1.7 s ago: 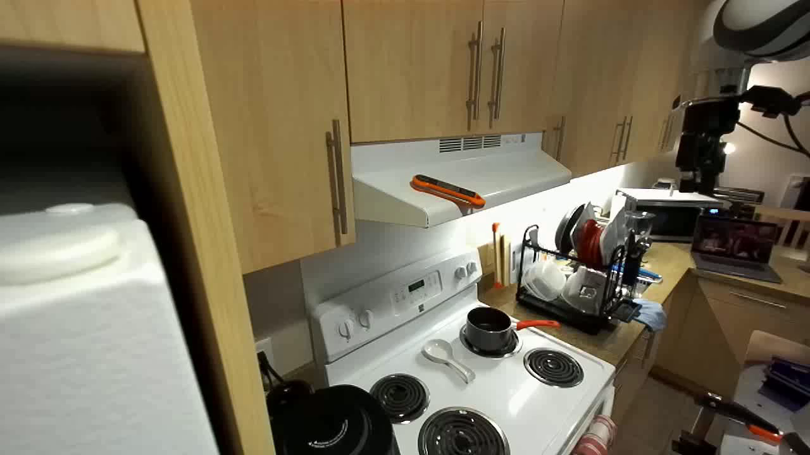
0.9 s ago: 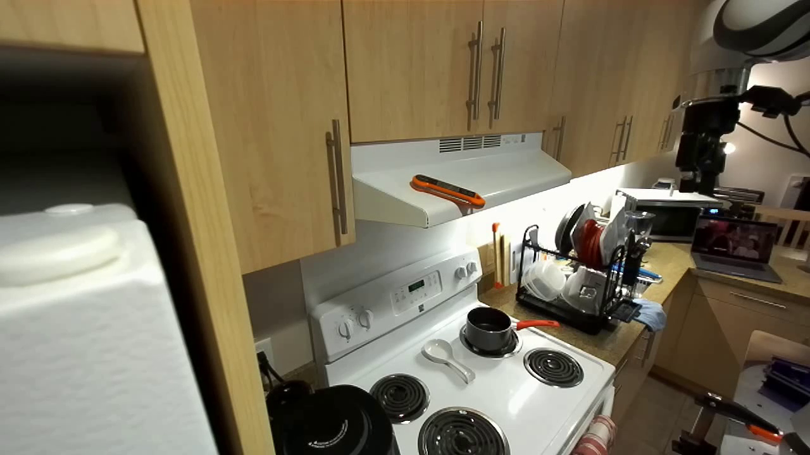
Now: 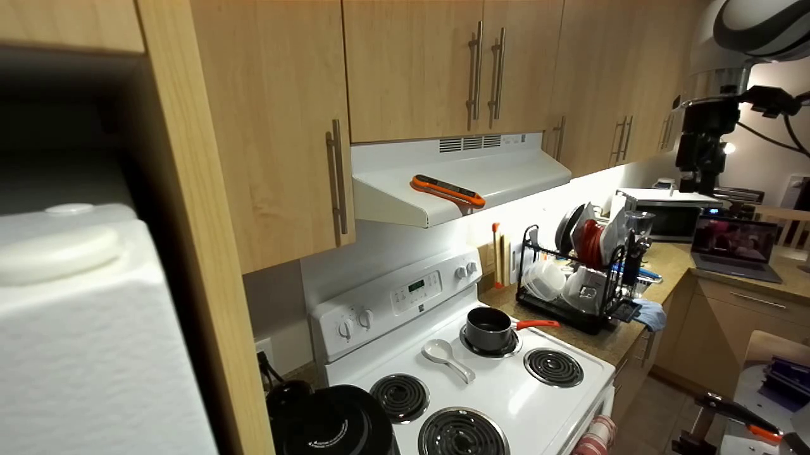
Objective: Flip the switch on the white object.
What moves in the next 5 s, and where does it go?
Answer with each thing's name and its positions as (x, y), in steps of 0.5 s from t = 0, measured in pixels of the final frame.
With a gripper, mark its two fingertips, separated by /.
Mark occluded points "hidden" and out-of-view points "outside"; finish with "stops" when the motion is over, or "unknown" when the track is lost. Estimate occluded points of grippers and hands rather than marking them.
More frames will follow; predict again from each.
gripper: (706, 195)/(687, 193) (706, 195)/(687, 193) (704, 194)/(685, 193) (680, 188)/(662, 189) (644, 181)/(625, 183) (625, 178)/(604, 180) (612, 171)/(591, 174) (577, 159)/(556, 162) (551, 159)/(531, 163) (550, 154)/(529, 156) (547, 151)/(526, 154)

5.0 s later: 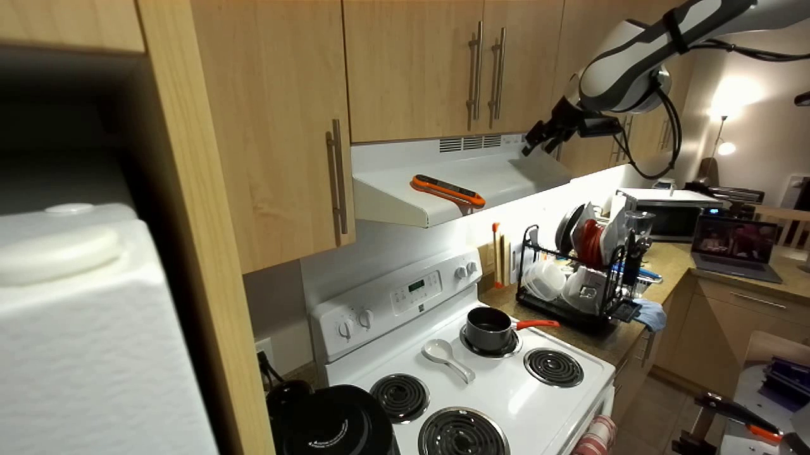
gripper: (547, 151)/(526, 154) (546, 146)/(525, 148) (546, 146)/(525, 148) (544, 139)/(523, 141) (543, 142)/(522, 145) (542, 142)/(520, 145) (537, 139)/(515, 144) (534, 137)/(514, 143) (531, 138)/(510, 143) (529, 138)/(509, 143) (537, 138)/(516, 143)

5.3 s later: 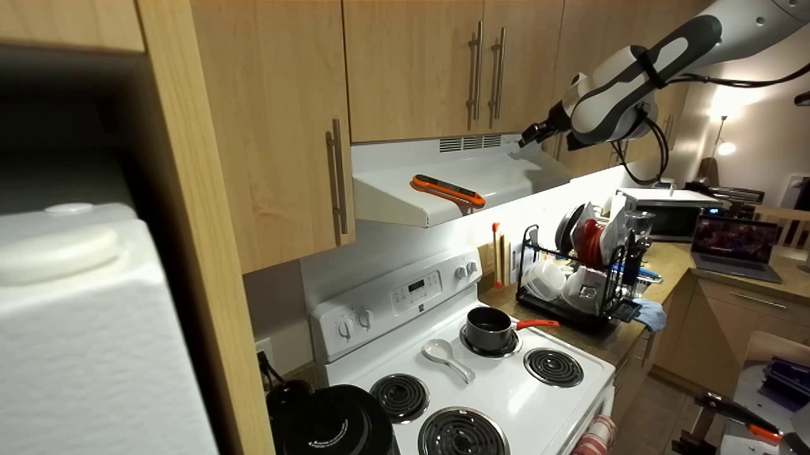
gripper: (537, 141)/(521, 145) (534, 143)/(528, 144) (528, 146)/(528, 146) (522, 142)/(522, 142) (520, 141)/(520, 141) stops

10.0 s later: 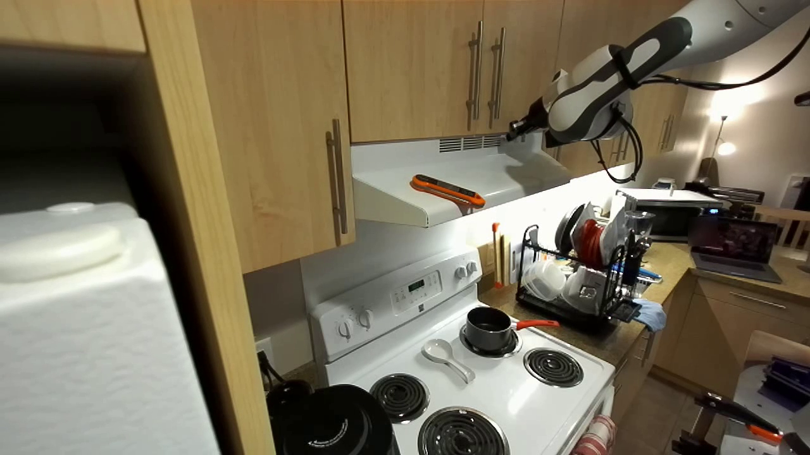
gripper: (509, 139)/(508, 139) (508, 139)/(508, 139) (508, 139)/(508, 139) (507, 139)/(506, 139) (508, 139)/(507, 139) (508, 138)/(508, 138) (513, 138)/(507, 140) (515, 142)/(500, 148) (519, 140)/(500, 147) (521, 139)/(502, 146) (530, 131)/(511, 138)

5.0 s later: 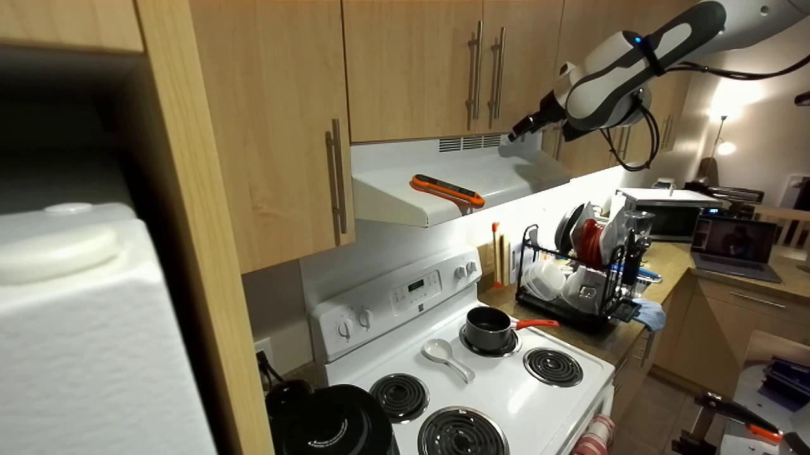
gripper: (530, 131)/(511, 138) (533, 129)/(513, 136) (539, 128)/(520, 133) (549, 128)/(531, 134) (548, 128)/(531, 134) (548, 128)/(531, 134) (550, 127)/(532, 132) (572, 127)/(554, 131) (588, 112)/(572, 114) (584, 117)/(567, 122) (562, 129)/(543, 136)

